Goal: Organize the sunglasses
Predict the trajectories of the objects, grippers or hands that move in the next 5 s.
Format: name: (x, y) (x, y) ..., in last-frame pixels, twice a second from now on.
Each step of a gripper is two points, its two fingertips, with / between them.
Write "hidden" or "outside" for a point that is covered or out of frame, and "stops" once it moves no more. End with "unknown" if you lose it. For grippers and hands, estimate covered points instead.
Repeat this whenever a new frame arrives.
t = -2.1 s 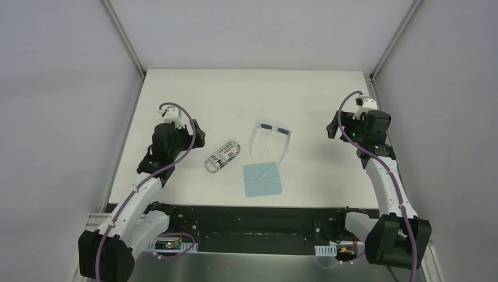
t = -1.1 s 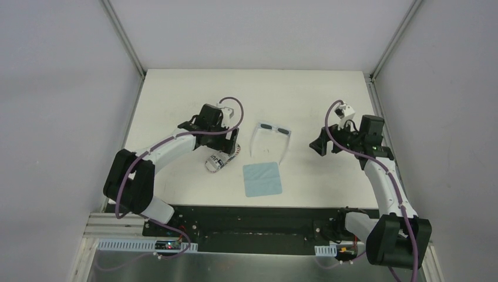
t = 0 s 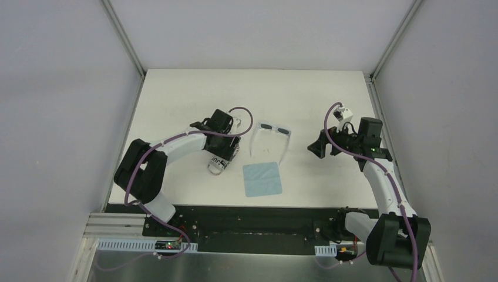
printed glasses case: (223, 157) (241, 141) (265, 147) (273, 151) (262, 155) (265, 157) (269, 158) (269, 158) (278, 162) (284, 164) (283, 168)
robot's left gripper: (220, 153)/(231, 159) (237, 137)/(247, 142) (266, 149)/(272, 156) (273, 146)/(277, 153) (258, 149)/(265, 160) (257, 160)/(261, 176) (258, 152)/(264, 166) (260, 152)/(266, 167) (249, 124)/(266, 143) (276, 159)/(282, 174) (281, 171)/(282, 181)
robot's right gripper: (308, 147)/(324, 139) (304, 147)/(315, 137) (294, 144)/(296, 130) (285, 147)/(286, 134) (293, 139)/(296, 134) (279, 149)/(285, 146) (275, 161)/(279, 158) (274, 161)/(276, 160) (290, 164)/(290, 158) (300, 165)/(299, 155) (299, 170)/(297, 160)

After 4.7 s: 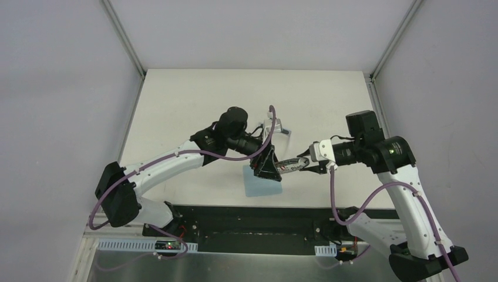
printed glasses case: (286, 166) (281, 170) (272, 166) (261, 169) (264, 168) (267, 175) (282, 187) (306, 179) (307, 172) stops
robot's left gripper: (281, 166)/(283, 178) (278, 174)/(279, 183) (264, 164)/(268, 169) (260, 161)/(262, 162) (273, 157)/(275, 160) (273, 153)/(275, 155) (270, 153)/(270, 153) (250, 154)/(259, 159) (254, 164)/(272, 173) (260, 153)/(278, 162) (244, 158)/(262, 160)
robot's right gripper: (300, 168)/(298, 158) (294, 170)/(292, 150) (285, 161)/(290, 143) (285, 157)/(294, 151) (278, 146)/(285, 157) (285, 142)/(291, 156) (284, 146)/(290, 160) (295, 140)/(295, 140) (305, 147)/(316, 140) (317, 168)/(329, 158) (304, 175)/(315, 160)

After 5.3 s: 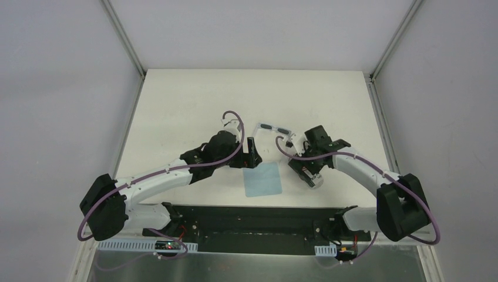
printed glasses case: (306, 171) (298, 153) (286, 155) (285, 156) (286, 154) (288, 155) (288, 155) (286, 154) (289, 153) stops
robot's left gripper: (243, 157)/(261, 159) (244, 152)/(261, 154) (262, 134)/(275, 142) (273, 140)/(282, 148) (277, 149)/(278, 150) (276, 147)/(284, 157) (285, 146)/(289, 150) (277, 151)/(281, 155) (276, 148)/(280, 149) (276, 153)/(281, 151) (269, 161)/(276, 158)
robot's right gripper: (302, 178)/(314, 163) (294, 155)/(301, 145) (286, 165)/(283, 160) (286, 163)/(283, 159) (289, 160)/(286, 157) (290, 161)/(287, 157) (290, 161)/(287, 157) (291, 156)/(288, 154) (293, 154)/(292, 152) (296, 154)/(296, 150) (296, 153)/(297, 150)

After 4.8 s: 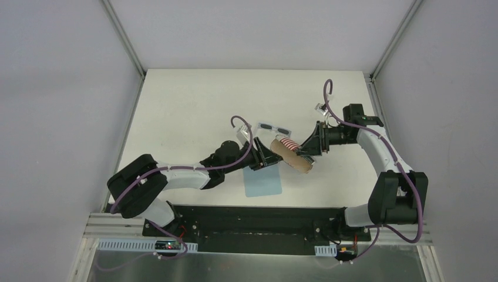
printed glasses case: (293, 154) (291, 155) (290, 160) (285, 169) (283, 172) (282, 174) (282, 174) (279, 178) (275, 183) (260, 182) (235, 162)
robot's left gripper: (274, 158)/(279, 156) (266, 159)/(275, 157) (261, 123)/(273, 135) (293, 143)/(294, 160) (284, 147)/(284, 163) (286, 163)/(286, 174) (285, 155)/(284, 169) (283, 163)/(282, 167) (279, 165)/(279, 169) (251, 165)/(252, 166) (218, 151)/(218, 151)
robot's right gripper: (297, 153)/(298, 150) (297, 151)/(297, 149) (298, 152)/(296, 152) (291, 164)/(289, 164) (290, 164)/(288, 164) (288, 165)/(287, 165) (288, 166)/(287, 166) (288, 167)/(286, 167) (289, 163)/(287, 164) (300, 138)/(298, 141) (304, 145)/(301, 146)

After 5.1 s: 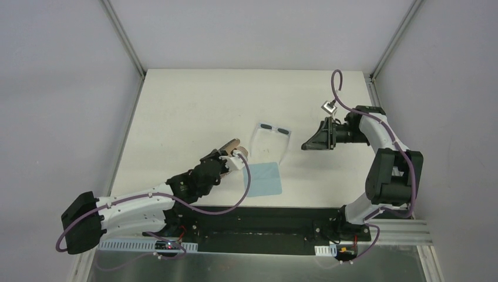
robot's left gripper: (217, 149)/(217, 150) (215, 146)/(215, 146) (217, 148)/(218, 149) (214, 142)/(220, 149) (220, 130)/(232, 137) (249, 149)/(260, 157) (245, 159)/(255, 166) (243, 158)/(252, 164) (240, 159)/(247, 165) (242, 163)/(246, 167) (242, 163)/(245, 166)
robot's right gripper: (303, 147)/(302, 147) (303, 150)/(302, 150) (303, 150)/(302, 149) (303, 151)/(301, 150) (304, 146)/(304, 143) (295, 149)/(297, 144) (279, 160)/(280, 157) (286, 156)/(288, 153) (282, 161)/(284, 157) stops

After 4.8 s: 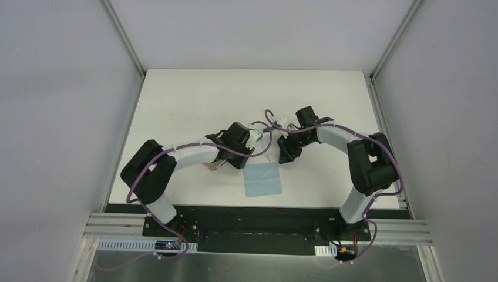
robot's left gripper: (242, 163)/(245, 166) (243, 164)/(246, 166) (247, 165)/(247, 165) (247, 165)/(248, 165) (247, 164)/(247, 164) (248, 164)/(249, 164) (249, 164)/(249, 164) (248, 163)/(249, 164) (248, 164)/(249, 164) (248, 163)/(248, 164) (253, 167)/(253, 168)
robot's right gripper: (279, 162)/(282, 158) (280, 162)/(282, 157) (280, 163)/(283, 158) (282, 169)/(283, 160) (278, 164)/(278, 155) (277, 164)/(277, 156) (276, 167)/(275, 160) (276, 168)/(275, 160) (274, 166)/(273, 159) (273, 162)/(273, 162) (277, 164)/(277, 164)

